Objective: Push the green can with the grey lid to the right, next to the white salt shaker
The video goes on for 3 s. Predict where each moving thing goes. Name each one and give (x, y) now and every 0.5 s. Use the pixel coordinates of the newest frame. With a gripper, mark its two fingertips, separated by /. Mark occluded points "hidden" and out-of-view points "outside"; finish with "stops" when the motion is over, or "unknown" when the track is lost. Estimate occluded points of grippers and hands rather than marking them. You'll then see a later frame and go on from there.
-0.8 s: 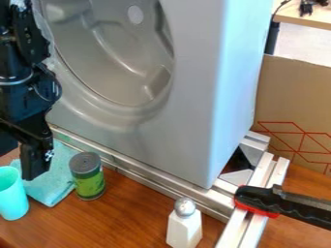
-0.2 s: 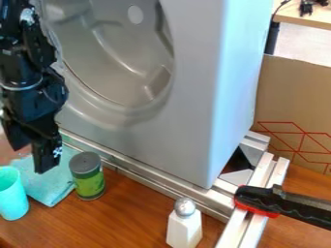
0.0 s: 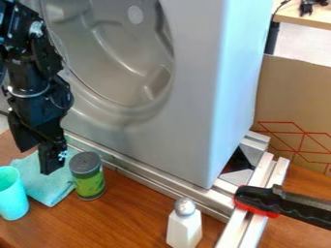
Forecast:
green can with grey lid: (87, 176) (87, 176) (87, 176) (93, 178) (102, 185) (117, 198) (131, 211)
black robot gripper: (47, 173)/(23, 151) (48, 164)/(26, 143) (51, 156)/(30, 136) (64, 164)/(44, 147) (78, 173)/(58, 158) (93, 183)/(74, 169) (108, 192)/(90, 179)

